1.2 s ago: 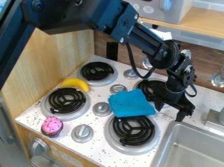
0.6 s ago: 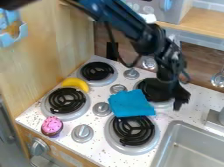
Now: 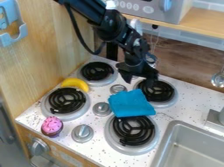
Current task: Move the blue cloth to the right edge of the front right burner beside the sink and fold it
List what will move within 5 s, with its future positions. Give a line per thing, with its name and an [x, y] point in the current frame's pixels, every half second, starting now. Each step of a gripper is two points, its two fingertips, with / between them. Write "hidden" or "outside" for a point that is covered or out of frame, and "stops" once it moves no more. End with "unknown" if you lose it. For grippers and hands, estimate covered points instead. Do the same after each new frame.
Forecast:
blue cloth: [131, 104] [133, 104] [134, 104] [139, 105] [153, 113] [164, 122] [155, 135] [145, 143] [145, 143] [145, 143] [151, 140]
black robot gripper: [128, 83]/[149, 88] [125, 90]/[145, 94] [121, 98]/[140, 101] [121, 104]/[140, 108] [135, 110]/[155, 116] [144, 116]/[164, 124] [131, 125]/[152, 136] [114, 128]/[134, 140] [106, 132]/[126, 146] [125, 128]/[145, 140] [140, 125]/[158, 138]

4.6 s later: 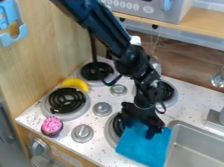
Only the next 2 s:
blue cloth: [145, 143] [151, 139] [153, 129] [154, 124] [154, 123]
black robot gripper: [128, 127]/[148, 139] [140, 123]/[159, 136] [144, 115]/[162, 125] [153, 104]/[171, 114] [158, 97]/[176, 105]

